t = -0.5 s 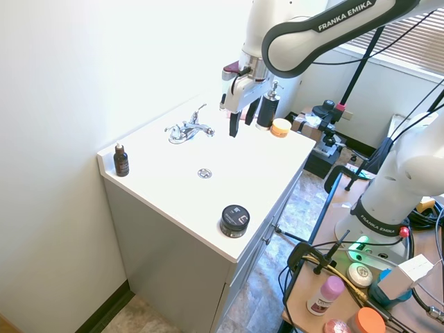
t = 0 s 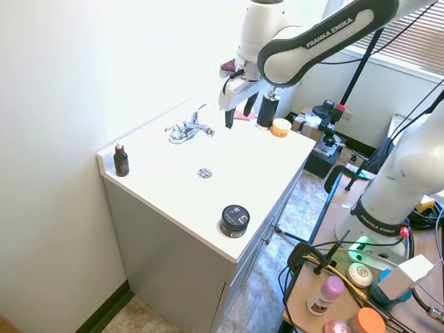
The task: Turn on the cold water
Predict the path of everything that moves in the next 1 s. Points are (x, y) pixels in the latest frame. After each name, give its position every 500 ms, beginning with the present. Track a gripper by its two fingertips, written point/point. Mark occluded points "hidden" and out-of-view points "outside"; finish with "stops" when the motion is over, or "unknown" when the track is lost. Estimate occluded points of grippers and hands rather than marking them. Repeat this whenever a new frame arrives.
gripper: (254, 111)/(238, 121) (241, 89)/(223, 98) (231, 83)/(213, 91)

